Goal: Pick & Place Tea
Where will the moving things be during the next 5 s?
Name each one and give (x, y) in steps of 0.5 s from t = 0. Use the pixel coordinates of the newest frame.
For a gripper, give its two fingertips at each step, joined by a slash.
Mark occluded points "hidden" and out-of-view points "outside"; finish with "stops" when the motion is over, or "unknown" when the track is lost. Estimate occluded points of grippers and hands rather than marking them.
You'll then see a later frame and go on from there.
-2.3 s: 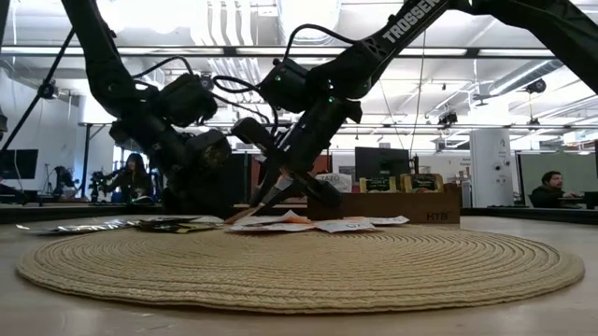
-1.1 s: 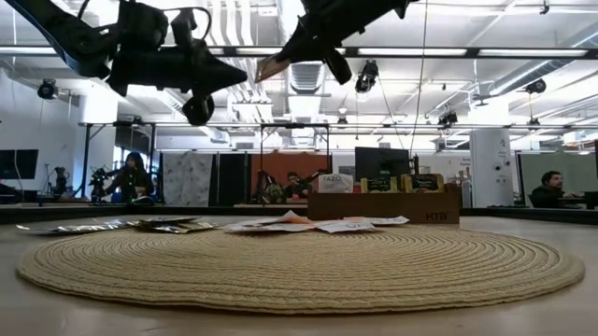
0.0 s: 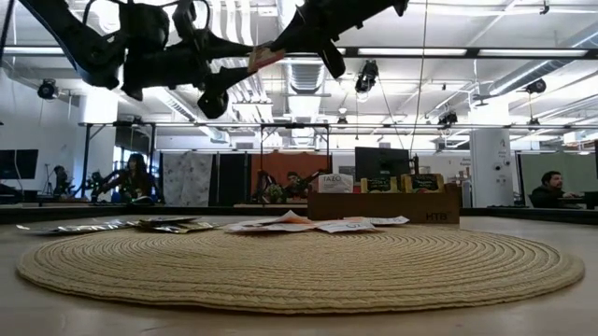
orange tea packet: (265, 59) (265, 58) (266, 62) (266, 77) (269, 92) (294, 96) (315, 98) (319, 95) (323, 91) (354, 109) (392, 133)
robot's left gripper: (258, 69)/(254, 52) (263, 61)/(259, 48) (271, 58)/(271, 56) (270, 81)/(270, 80) (268, 96)/(268, 95) (291, 92)/(290, 91) (319, 102)/(319, 101) (323, 96)/(323, 95) (327, 91)/(327, 90) (327, 103)/(327, 94) (310, 122)/(312, 109)
robot's right gripper: (271, 49)/(271, 49) (272, 50)/(272, 50) (273, 54)/(273, 54) (282, 69)/(284, 72) (293, 69)/(299, 78) (302, 64)/(306, 72) (324, 76)/(328, 83) (324, 72)/(327, 80) (326, 77)/(327, 78) (340, 87)/(340, 87) (396, 114)/(396, 114)

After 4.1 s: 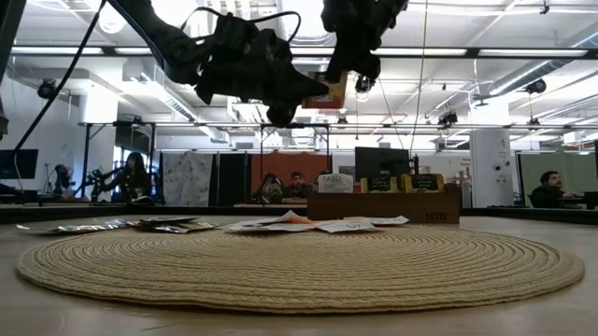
orange tea packet: (324, 91) (362, 114) (399, 138) (417, 151) (417, 154) (423, 167) (424, 169) (428, 162) (400, 135) (389, 119) (389, 119)
robot's left gripper: (327, 92)/(327, 91) (324, 111)/(326, 100) (306, 114)/(307, 102) (256, 106)/(259, 95) (242, 110)/(246, 98) (242, 109)/(246, 98) (242, 110)/(246, 98) (241, 111)/(246, 100) (286, 96)/(288, 84) (347, 100)/(348, 86) (367, 113)/(368, 101)
robot's right gripper: (328, 78)/(328, 78) (345, 90)/(345, 90) (402, 121)/(402, 121) (419, 138)/(419, 138) (420, 139)/(420, 139) (421, 155)/(421, 155) (435, 168)/(435, 168) (438, 147)/(438, 147) (399, 110)/(399, 110) (401, 106)/(401, 106) (399, 106)/(399, 106)

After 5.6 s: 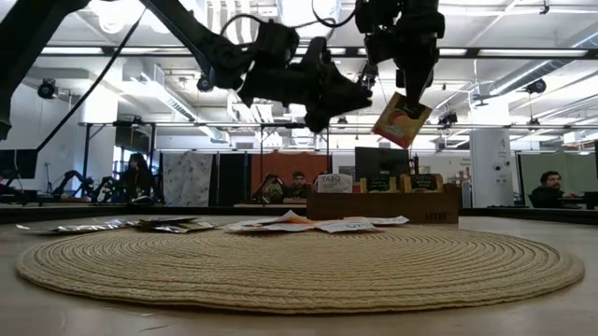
orange tea packet: (402, 120) (392, 117) (388, 109) (426, 125) (428, 160) (428, 169) (426, 172) (366, 115) (365, 111) (364, 106) (384, 127)
robot's left gripper: (370, 104)/(370, 96) (375, 118)/(376, 111) (379, 119)/(380, 112) (362, 132)/(364, 125) (324, 85)/(326, 77) (277, 73)/(279, 66) (266, 79)/(269, 72) (297, 94)/(300, 89) (341, 92)/(342, 86) (346, 106)/(347, 100) (342, 102)/(344, 95)
robot's right gripper: (411, 107)/(411, 107) (402, 103)/(402, 103) (396, 98)/(396, 98) (432, 110)/(432, 110) (434, 143)/(434, 143) (433, 164)/(433, 164) (438, 157)/(438, 157) (380, 106)/(380, 106) (370, 94)/(370, 94) (374, 93)/(374, 93) (386, 108)/(386, 108)

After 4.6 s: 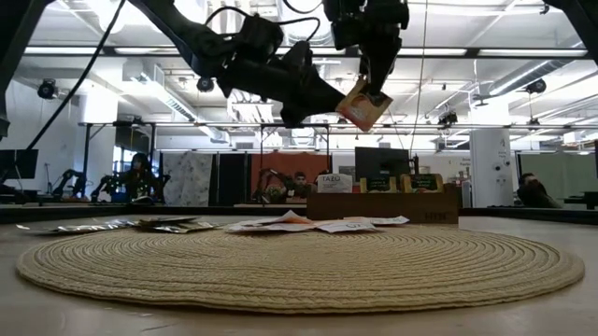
orange tea packet: (363, 105) (389, 132) (412, 157) (422, 169) (418, 161) (414, 153) (402, 140) stops
robot's left gripper: (344, 106)/(345, 100) (340, 100)/(342, 93) (329, 104)/(331, 97) (327, 110)/(329, 102) (327, 110)/(328, 103) (341, 97)/(342, 90) (383, 113)/(384, 106) (390, 132)/(392, 125) (397, 130)/(398, 122) (375, 138)/(379, 133) (379, 137)/(383, 132)
robot's right gripper: (375, 94)/(375, 94) (395, 118)/(395, 118) (417, 140)/(417, 140) (427, 156)/(427, 156) (429, 163)/(429, 163) (425, 138)/(425, 138) (407, 119)/(407, 119) stops

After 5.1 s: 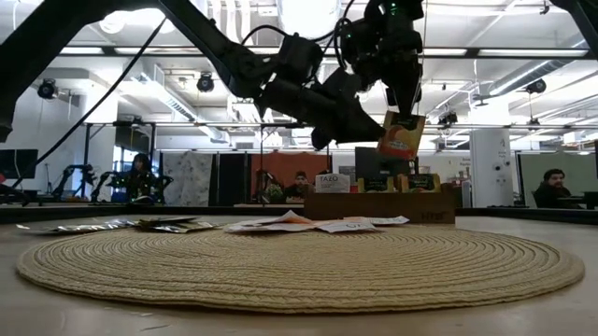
orange tea packet: (401, 135) (403, 137) (406, 138) (409, 141) (419, 152) (428, 162) (419, 171) (419, 178) (419, 185) (419, 192) (419, 195)
robot's left gripper: (380, 137)/(384, 132) (383, 133)/(387, 128) (386, 129)/(389, 124) (376, 138)/(379, 133) (326, 138)/(329, 134) (273, 113)/(276, 108) (263, 106)/(267, 101) stops
robot's right gripper: (405, 119)/(405, 119) (406, 120)/(406, 120) (397, 113)/(397, 113) (407, 123)/(407, 123) (412, 118)/(412, 118) (425, 145)/(425, 145) (413, 155)/(413, 155) (415, 162)/(415, 162) (427, 179)/(427, 179) (423, 179)/(423, 179) (404, 169)/(404, 171)

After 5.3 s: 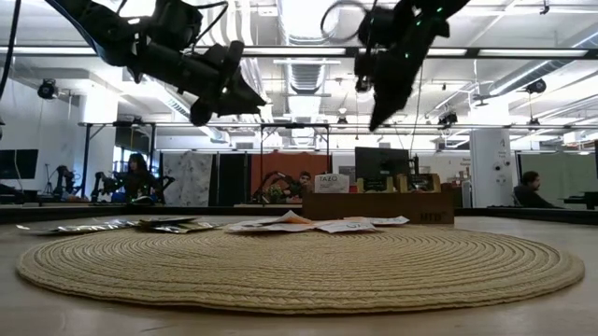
robot's left gripper: (260, 110)/(265, 104) (255, 124)/(260, 116) (246, 140)/(253, 133) (211, 173)/(219, 166) (203, 177)/(211, 171) (186, 186)/(194, 181) (195, 185)/(200, 181) (220, 169)/(226, 164) (258, 150)/(262, 143) (332, 172)/(335, 167) (351, 212)/(353, 210)
robot's right gripper: (370, 129)/(370, 131) (343, 115)/(345, 118) (344, 130)/(346, 132) (331, 116)/(333, 119) (328, 142)/(330, 145) (309, 172)/(312, 176) (312, 168)/(314, 171) (337, 149)/(339, 151) (407, 173)/(408, 176) (412, 169)/(424, 180) (400, 192)/(419, 209)

